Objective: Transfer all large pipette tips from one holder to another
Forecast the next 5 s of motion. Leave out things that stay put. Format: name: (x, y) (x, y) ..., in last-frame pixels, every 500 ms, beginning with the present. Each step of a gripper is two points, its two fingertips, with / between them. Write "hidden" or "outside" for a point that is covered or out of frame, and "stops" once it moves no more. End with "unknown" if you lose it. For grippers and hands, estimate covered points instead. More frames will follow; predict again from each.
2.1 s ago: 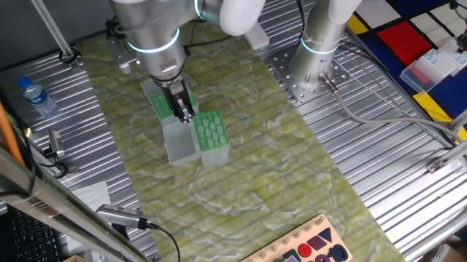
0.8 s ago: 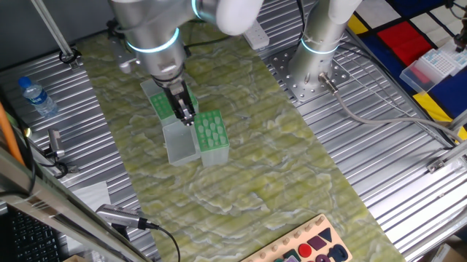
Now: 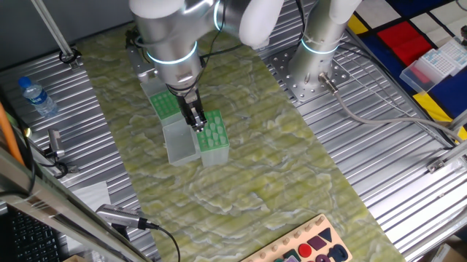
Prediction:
large clear pipette tip: (203, 138) (203, 138) (203, 138) (202, 137) (201, 132) (199, 127) (194, 116) (192, 107) (191, 98) (190, 90) (190, 88)
gripper: (198, 130)/(195, 125) (199, 131)/(196, 126) (200, 132)/(198, 127) (200, 131)/(199, 128) (199, 129)/(198, 127) (195, 117)/(193, 115) (189, 105)/(187, 103) (188, 96)/(187, 94) (190, 88)/(188, 86) (188, 80)/(185, 78) (186, 78)/(184, 76)

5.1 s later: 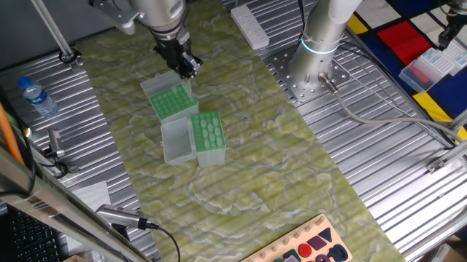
large clear pipette tip: (190, 88) (190, 85) (190, 85) (189, 86) (189, 87) (189, 92) (191, 100) hidden hidden hidden hidden
gripper: (187, 77)/(185, 75) (188, 75)/(186, 74) (188, 75)/(185, 73) (187, 76)/(184, 74) (187, 76)/(185, 75) (188, 79)/(185, 78) (189, 84)/(182, 80) (195, 101)/(184, 93) (204, 129)/(195, 120) (205, 141)/(201, 136) (203, 145)/(199, 140)

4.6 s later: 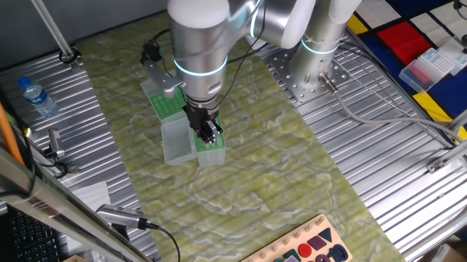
large clear pipette tip: (207, 148) (207, 148) (207, 148) (208, 148) (208, 148) (207, 145) (201, 130) (201, 130) (201, 119) (194, 106) (186, 93)
gripper: (205, 141)/(201, 136) (204, 146)/(200, 141) (210, 148)/(201, 139) (209, 146)/(205, 142) (209, 146)/(205, 142) (208, 144)/(206, 142) (204, 134)/(202, 132) (197, 120)/(195, 118) (197, 109)/(195, 107) (195, 96)/(192, 95) (187, 87)/(183, 86)

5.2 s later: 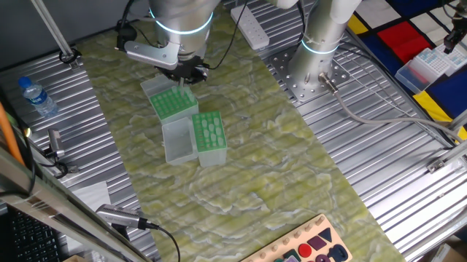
gripper: (184, 83)/(181, 83) (178, 81)/(175, 80) (180, 79)/(177, 78) (181, 79)/(178, 78) (184, 77)/(181, 76) (184, 77)/(181, 77) (184, 78)/(181, 77) (187, 79)/(178, 77) (190, 91)/(177, 86) (198, 112)/(187, 105) (205, 131)/(197, 122)

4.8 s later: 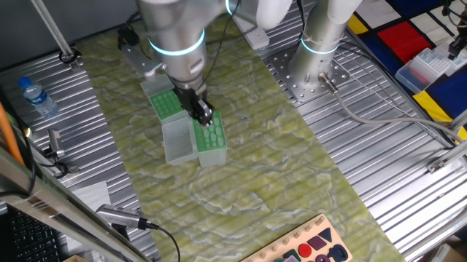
gripper: (203, 125)/(194, 116) (208, 134)/(203, 127) (204, 135)/(200, 131) (200, 136)/(197, 131) (200, 136)/(197, 131) (204, 137)/(201, 132) (206, 136)/(203, 131) (206, 136)/(203, 132) (206, 134)/(205, 132) (204, 129)/(202, 127) (200, 120)/(199, 118)

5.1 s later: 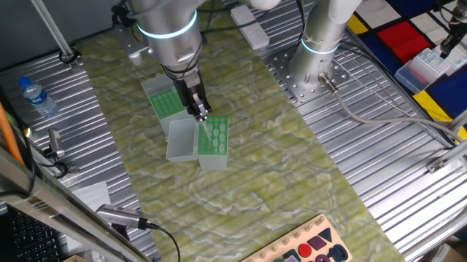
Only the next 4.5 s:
large clear pipette tip: (207, 131) (205, 125) (201, 114) (193, 103) (187, 95) (181, 89) (179, 87) (178, 85) stops
gripper: (200, 119)/(198, 116) (198, 113)/(196, 110) (198, 103)/(195, 101) (194, 94)/(191, 92) (187, 88)/(183, 87) (181, 84)/(178, 83) (181, 82)/(177, 82) (180, 81)/(176, 81) (180, 79)/(177, 79) (182, 77)/(179, 77)

